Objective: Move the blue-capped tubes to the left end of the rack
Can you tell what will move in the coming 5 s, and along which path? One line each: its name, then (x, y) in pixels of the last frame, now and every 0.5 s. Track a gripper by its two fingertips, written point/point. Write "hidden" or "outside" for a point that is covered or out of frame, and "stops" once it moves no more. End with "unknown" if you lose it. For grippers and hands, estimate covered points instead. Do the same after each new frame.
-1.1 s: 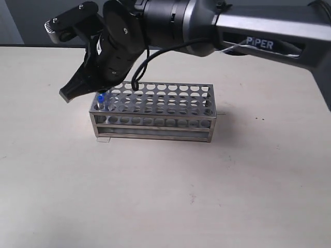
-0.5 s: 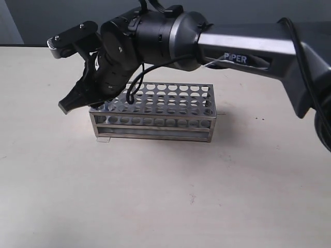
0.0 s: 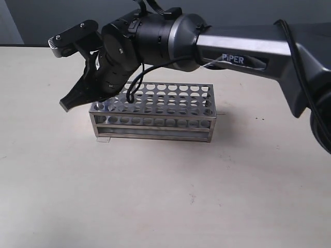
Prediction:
robot's right gripper: (91, 101)/(92, 100) (83, 88)/(90, 85) (83, 97)/(101, 87) (82, 27)/(106, 18) (177, 73)/(200, 59) (299, 53)/(324, 49) outside outside outside stops

